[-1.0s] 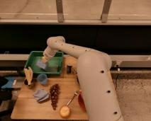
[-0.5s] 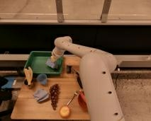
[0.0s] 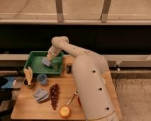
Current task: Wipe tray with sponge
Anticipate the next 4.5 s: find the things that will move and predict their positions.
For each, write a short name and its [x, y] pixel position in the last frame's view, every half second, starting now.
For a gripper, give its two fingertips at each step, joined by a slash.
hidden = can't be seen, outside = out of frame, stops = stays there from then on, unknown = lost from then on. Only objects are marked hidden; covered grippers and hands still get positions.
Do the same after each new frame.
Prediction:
blue sponge: [47, 62] [41, 66] [45, 69] [50, 68] [49, 63] [45, 62] [46, 62] [51, 62] [49, 60] [47, 59]
green tray: [44, 63] [44, 63] [45, 66] [45, 66] [45, 66] [45, 66] [45, 66] [45, 66] [45, 65] [44, 64]
robot's right gripper: [50, 58]/[51, 58] [43, 62]/[43, 61] [48, 65]/[49, 65] [54, 65]/[55, 64] [52, 59]/[52, 59] [46, 58]/[47, 57] [49, 59]/[50, 59] [54, 59]/[54, 58] [52, 56]/[52, 56] [49, 55]/[50, 55]

